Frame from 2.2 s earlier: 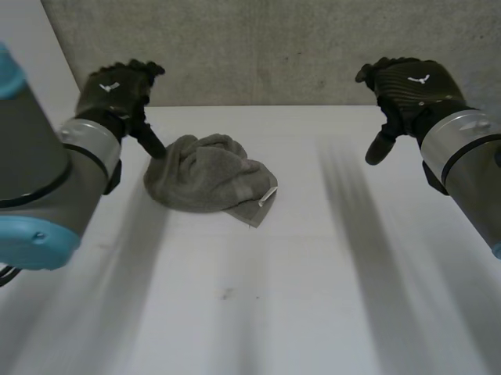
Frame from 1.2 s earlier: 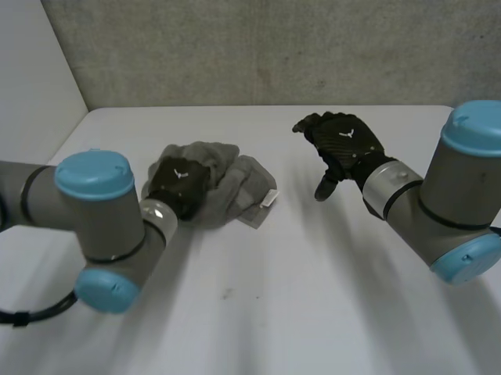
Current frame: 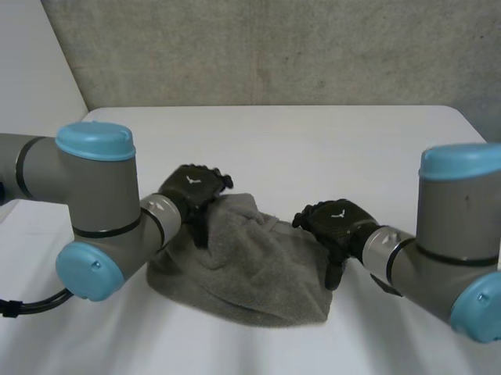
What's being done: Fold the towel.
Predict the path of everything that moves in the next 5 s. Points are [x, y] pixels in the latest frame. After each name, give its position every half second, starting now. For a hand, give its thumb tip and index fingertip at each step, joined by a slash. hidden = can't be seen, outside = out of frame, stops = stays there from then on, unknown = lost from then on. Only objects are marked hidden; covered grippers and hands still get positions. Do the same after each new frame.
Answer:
gray towel: [239, 266] [235, 264] [229, 218] [231, 168] [240, 206] [249, 245] [249, 245] [249, 245] [251, 192] [243, 94] [233, 192]
left robot hand: [202, 243]/[229, 184] [191, 241]/[214, 203] [159, 188]/[179, 154] [144, 129]/[157, 90] [160, 185]/[176, 126] [175, 241]/[195, 163] [163, 262]/[193, 218] [179, 264]/[202, 234] [163, 163]/[175, 137] [123, 67]/[124, 42] [157, 234]/[165, 209]
right robot hand: [331, 286]/[296, 223] [322, 279]/[277, 228] [306, 203]/[272, 162] [317, 122]/[299, 81] [341, 177]/[318, 123] [365, 231]/[337, 166] [331, 248]/[305, 195] [322, 244]/[305, 215] [326, 152]/[310, 125] [343, 68]/[329, 38] [339, 234]/[317, 203]

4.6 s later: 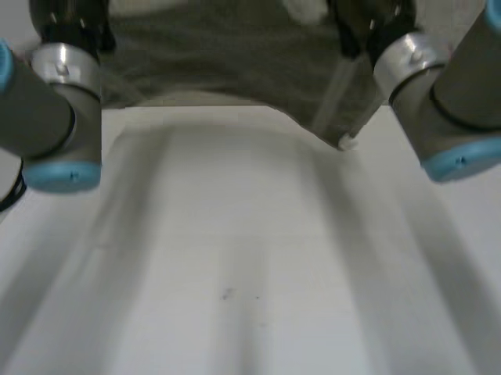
gray towel: [239, 61] [233, 193] [233, 198] [234, 196] [241, 190] [252, 189] [272, 185] [279, 206] [272, 229] [268, 195] [262, 165]
left robot hand: [108, 48]/[106, 23] [156, 235]/[165, 210] [154, 239]/[163, 213] [150, 240]/[161, 213] [150, 241]/[166, 213] [149, 245]/[164, 216] [124, 232]/[132, 209] [81, 213]/[102, 177] [108, 227]/[127, 199] [122, 173]/[135, 150] [129, 144]/[138, 124]
right robot hand: [350, 53]/[337, 22] [342, 235]/[321, 203] [357, 241]/[338, 206] [368, 235]/[347, 211] [393, 219]/[374, 191] [409, 195]/[393, 166] [429, 181]/[419, 155] [466, 197]/[442, 165] [437, 227]/[409, 199] [413, 170]/[394, 146] [392, 144]/[378, 121]

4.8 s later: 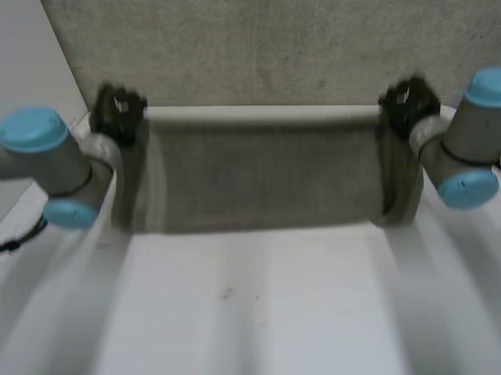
gray towel: [266, 175] [257, 149] [258, 180] [269, 202] [257, 182] [246, 162] [247, 176] [249, 186] stops
left robot hand: [131, 141]/[140, 121] [128, 149]/[135, 129] [115, 206]/[127, 181] [73, 221]/[93, 185] [85, 200]/[101, 170] [96, 180]/[108, 154] [85, 193]/[95, 167] [78, 203]/[88, 177] [79, 205]/[89, 179] [80, 207]/[91, 181] [81, 209]/[92, 183]
right robot hand: [399, 135]/[385, 113] [382, 158]/[367, 133] [400, 206]/[376, 176] [450, 203]/[419, 165] [417, 196]/[387, 163] [384, 190]/[356, 160] [384, 221]/[364, 188] [390, 239]/[372, 203] [395, 243]/[373, 204] [401, 246]/[374, 205] [407, 238]/[384, 206]

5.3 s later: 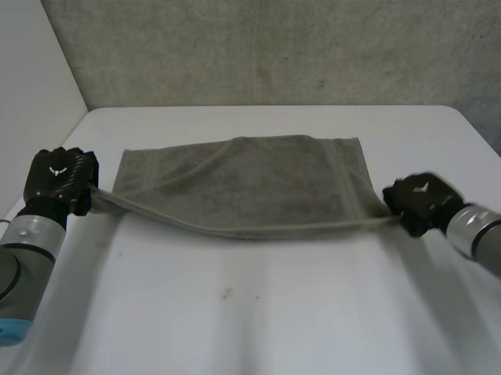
gray towel: [249, 187] [267, 209] [278, 216] [277, 204] [275, 205] [273, 206] [288, 209] [313, 214] [322, 217] [304, 218] [286, 217]
left robot hand: [82, 211]/[93, 185] [88, 229]/[105, 201] [109, 219]/[126, 192] [143, 177]/[152, 151] [137, 181]/[144, 134] [131, 184]/[137, 117] [131, 191]/[136, 115] [134, 199]/[138, 123] [140, 204]/[145, 128] [148, 206]/[156, 128] [157, 207]/[166, 129]
right robot hand: [412, 231]/[391, 206] [446, 232]/[423, 213] [446, 209]/[425, 191] [405, 165]/[390, 142] [412, 182]/[394, 146] [418, 199]/[398, 151] [426, 193]/[407, 147] [435, 172]/[420, 139] [423, 173]/[407, 144] [380, 211]/[355, 169] [327, 239]/[298, 196]

